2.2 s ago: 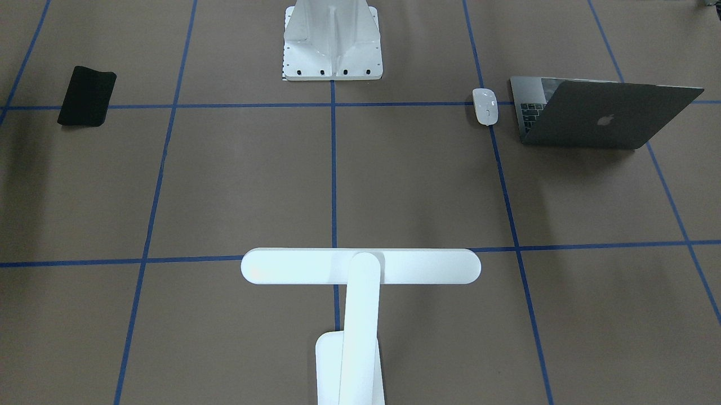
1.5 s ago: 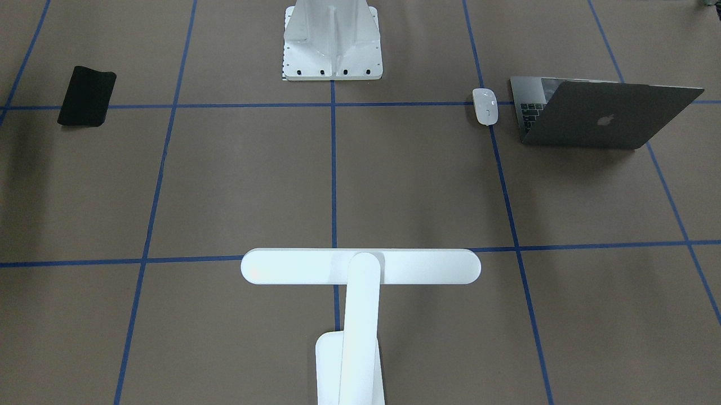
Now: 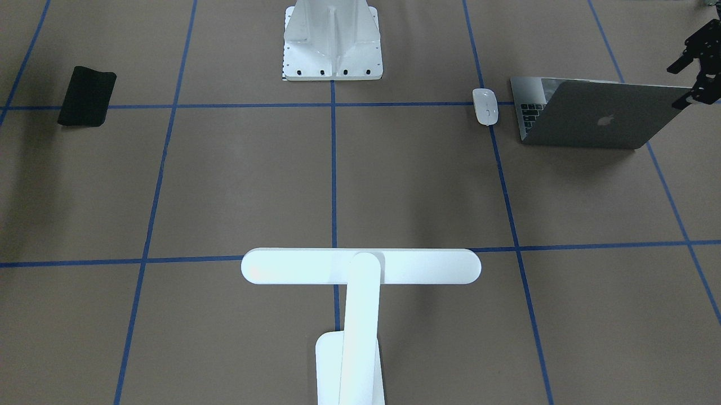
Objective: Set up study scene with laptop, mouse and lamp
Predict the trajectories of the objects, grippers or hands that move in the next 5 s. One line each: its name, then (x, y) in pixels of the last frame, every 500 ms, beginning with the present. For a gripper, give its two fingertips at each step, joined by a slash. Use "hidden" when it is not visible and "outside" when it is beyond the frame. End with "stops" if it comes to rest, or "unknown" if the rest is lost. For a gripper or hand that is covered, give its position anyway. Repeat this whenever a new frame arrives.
grey laptop: (599, 113) (599, 113) (599, 113) (599, 113) (599, 113) (597, 112) (592, 110) (579, 112) (566, 115) (547, 121) (489, 150)
robot's left gripper: (672, 73)/(677, 106) (634, 72)/(638, 106) (629, 70)/(634, 105) (625, 85)/(632, 118) (617, 91)/(625, 124) (611, 101)/(616, 120) (605, 105)/(605, 107) (585, 101)/(585, 103) (571, 107)/(571, 110) (543, 112)/(543, 115) (484, 135)/(484, 138)

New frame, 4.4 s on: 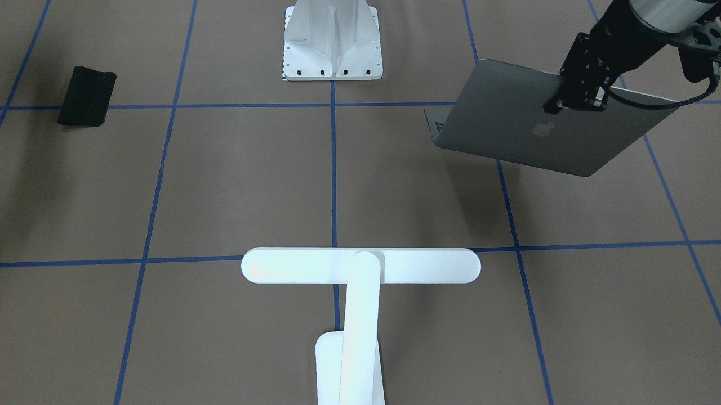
grey laptop: (554, 117) (497, 146) (439, 175) (406, 203) (394, 220) (390, 232) (393, 247) (395, 263) (397, 270) stops
robot's left gripper: (547, 109)/(547, 112) (493, 131)/(494, 134) (431, 167)/(431, 169) (396, 194)/(396, 197) (386, 223)/(386, 226) (382, 237)/(382, 239) (384, 255)/(384, 257) (386, 270)/(387, 273) (399, 249)/(399, 279) (446, 174)/(437, 209) (494, 124)/(468, 146)

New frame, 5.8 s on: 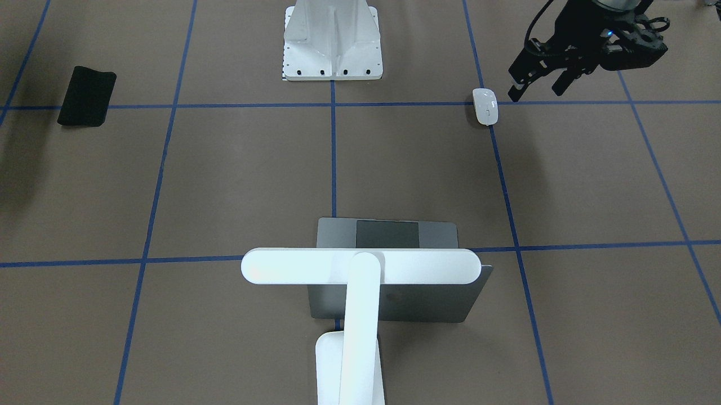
black mouse pad: (87, 96) (87, 96) (87, 96) (87, 96) (87, 96) (87, 96) (87, 96) (87, 96) (89, 96) (90, 97) (95, 113)
robot's left gripper: (554, 94)/(513, 99) (559, 82)/(516, 81) (563, 79)/(519, 76) (565, 76)/(521, 73) stops
robot's right gripper: outside (9, 100)/outside (39, 91)/(12, 96) (57, 89)/(28, 93) (70, 92)/(38, 95) (81, 95)/(48, 96) (84, 94)/(51, 95) (88, 91)/(55, 92) (90, 90)/(58, 91) (85, 90)/(68, 91) (81, 90)/(81, 91)

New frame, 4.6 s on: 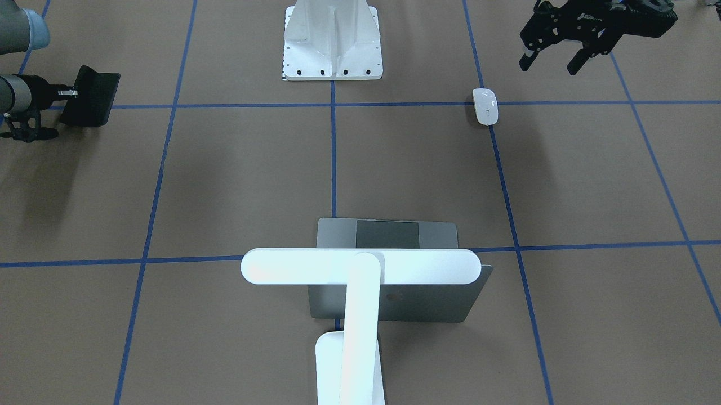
black mouse pad: (90, 97) (96, 116) (102, 136) (103, 158) (92, 185) (142, 186) (193, 186) (228, 201) (254, 224) (263, 231) (263, 231)
robot's left gripper: (568, 73)/(524, 69) (569, 73)/(524, 68) (579, 73)/(533, 67) (618, 100)/(570, 96) (703, 143)/(652, 141) outside outside outside outside outside outside
robot's right gripper: (84, 90)/(70, 90) (83, 91)/(83, 91) (99, 108)/(99, 108) (94, 140)/(94, 140) (90, 163)/(89, 164) (136, 165)/(135, 165) (200, 161)/(199, 161) (240, 165)/(239, 165) (249, 178)/(232, 179) (231, 185)/(184, 185) (167, 188)/(118, 187)

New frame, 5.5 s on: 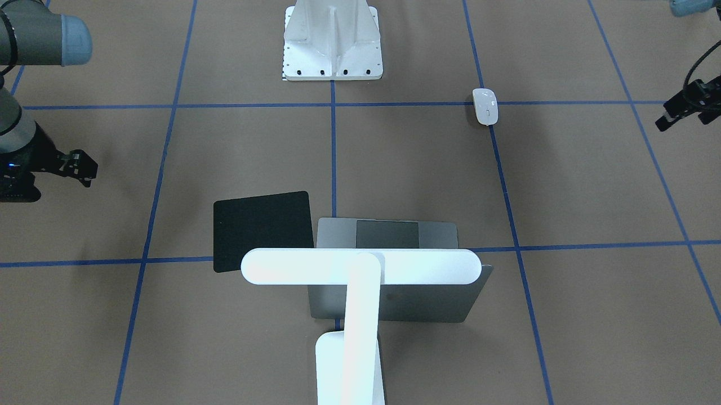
white computer mouse: (486, 106) (486, 106) (486, 106) (486, 106) (486, 106) (486, 106) (486, 106) (479, 110) (462, 122) (439, 134) (380, 155)
robot's left gripper: (701, 121)/(661, 127) (595, 117)/(559, 123) (531, 106)/(496, 111) (510, 97)/(476, 101) (504, 95)/(471, 98) (502, 102)/(469, 104) (496, 105)/(471, 106) (494, 104)/(473, 105) (492, 115)/(469, 113) (448, 132)/(423, 129) (391, 152)/(363, 151)
robot's right gripper: (88, 181)/(35, 181) (35, 166)/outside (17, 159)/outside (15, 160)/outside (14, 160)/outside (14, 160)/outside (14, 160)/outside (12, 161)/outside (5, 163)/outside (9, 163)/outside (17, 164)/outside

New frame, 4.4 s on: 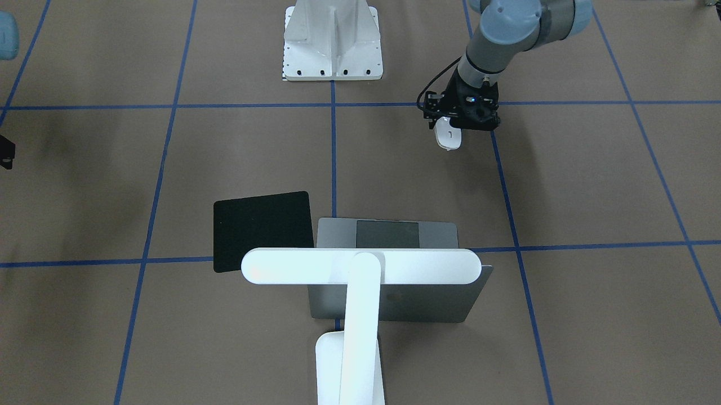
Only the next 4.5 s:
white computer mouse: (447, 132) (387, 152) (344, 179) (302, 206) (286, 208) (283, 197) (288, 208) stops
robot's left gripper: (455, 129)/(430, 127) (399, 148)/(372, 146) (343, 185)/(314, 187) (307, 208)/(278, 211) (298, 206)/(271, 209) (296, 198)/(270, 201) (302, 199)/(266, 203) (346, 177)/(303, 178) (452, 139)/(407, 140) (578, 155)/(531, 156)
robot's right gripper: (8, 163)/outside (15, 164)/outside (21, 164)/outside (25, 162)/outside (26, 162)/outside (26, 162)/outside (27, 162)/outside (22, 165)/outside (4, 171)/outside outside

